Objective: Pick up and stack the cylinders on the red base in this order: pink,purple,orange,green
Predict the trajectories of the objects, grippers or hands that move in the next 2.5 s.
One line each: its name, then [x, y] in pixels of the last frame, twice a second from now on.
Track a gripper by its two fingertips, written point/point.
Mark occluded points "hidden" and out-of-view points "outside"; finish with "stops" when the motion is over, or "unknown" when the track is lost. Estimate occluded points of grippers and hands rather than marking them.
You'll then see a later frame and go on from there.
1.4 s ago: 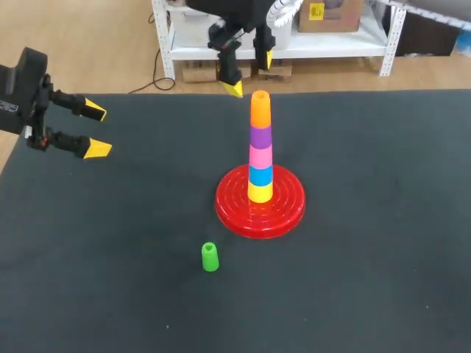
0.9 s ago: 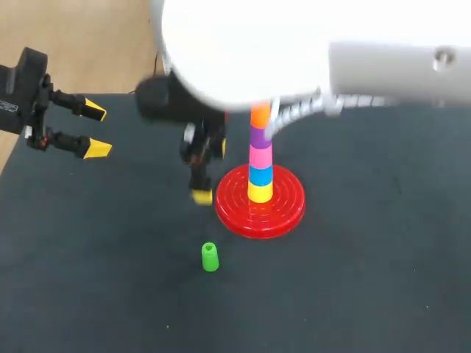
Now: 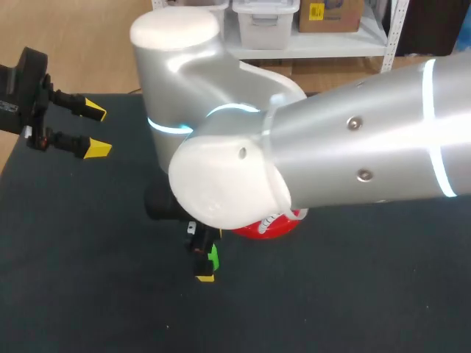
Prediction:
green cylinder: [210, 257] [210, 257] [210, 257] [207, 245] [215, 195] [244, 115]
robot's right gripper: [209, 278]/[216, 239] [207, 267]/[217, 232] [205, 265]/[215, 236] [207, 257]/[212, 243] [200, 185]/[206, 174] [241, 79]/[249, 69]

